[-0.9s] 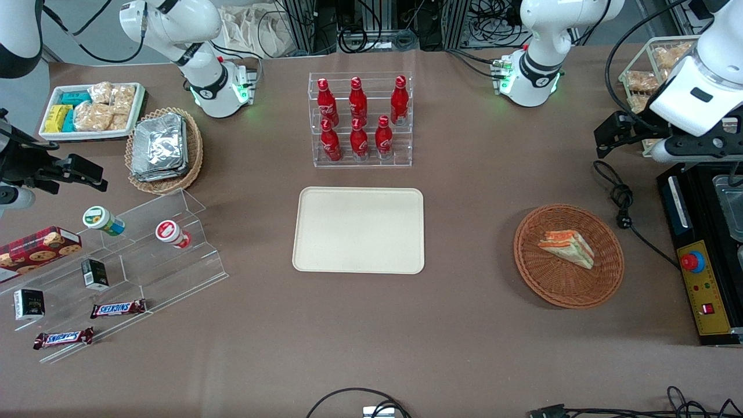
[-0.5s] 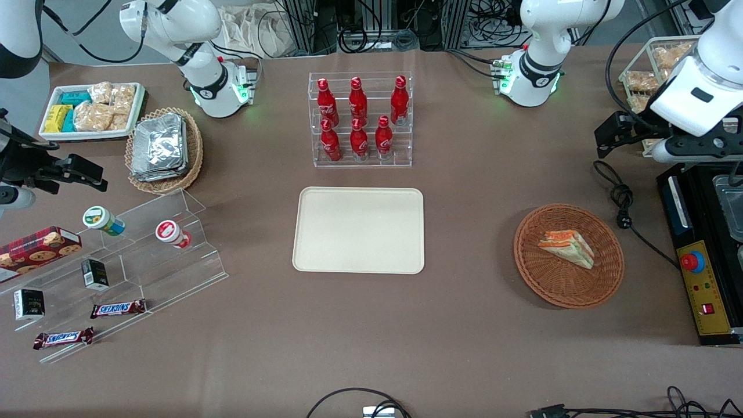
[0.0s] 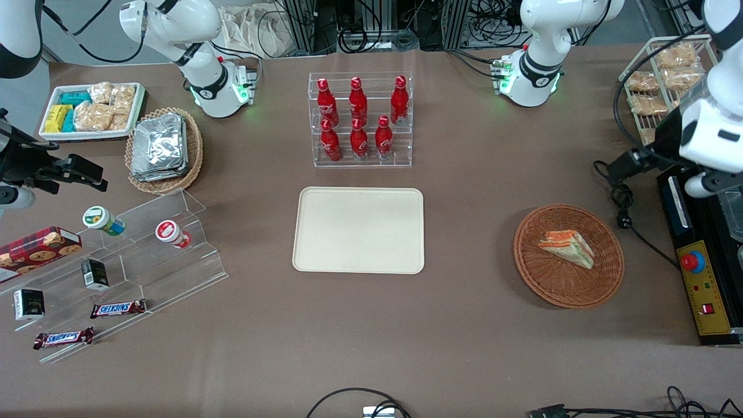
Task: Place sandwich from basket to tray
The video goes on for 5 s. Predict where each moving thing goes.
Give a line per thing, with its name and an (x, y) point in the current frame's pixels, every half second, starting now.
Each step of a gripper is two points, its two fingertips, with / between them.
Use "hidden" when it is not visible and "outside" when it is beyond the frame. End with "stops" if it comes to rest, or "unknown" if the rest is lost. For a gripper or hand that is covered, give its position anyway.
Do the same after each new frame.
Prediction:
wrapped triangular sandwich: (568, 247) (568, 247) (568, 247) (568, 247) (568, 247) (572, 247) (584, 243) (551, 223) (493, 216) (423, 229) (401, 236)
gripper: (612, 181)/(656, 166) (608, 237)/(633, 209) (579, 251)/(594, 223) (569, 255)/(582, 228) (566, 253)/(575, 232) (569, 249)/(573, 241) (597, 240)/(601, 236) (590, 216)/(596, 213) (489, 189)/(496, 188) (414, 212)/(421, 212) (396, 226)/(402, 227)

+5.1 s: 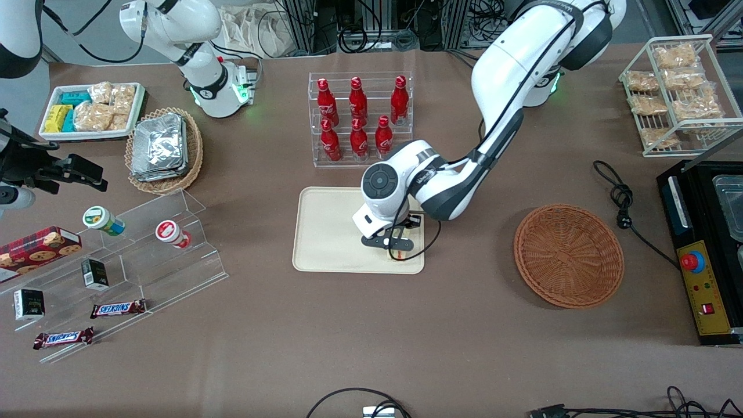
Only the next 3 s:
gripper: (396, 227)/(401, 227) (390, 230)/(402, 232) (377, 233)/(409, 235) (379, 235)/(416, 232) (434, 238)/(475, 228) (550, 239)/(594, 227) (615, 216)/(663, 216)

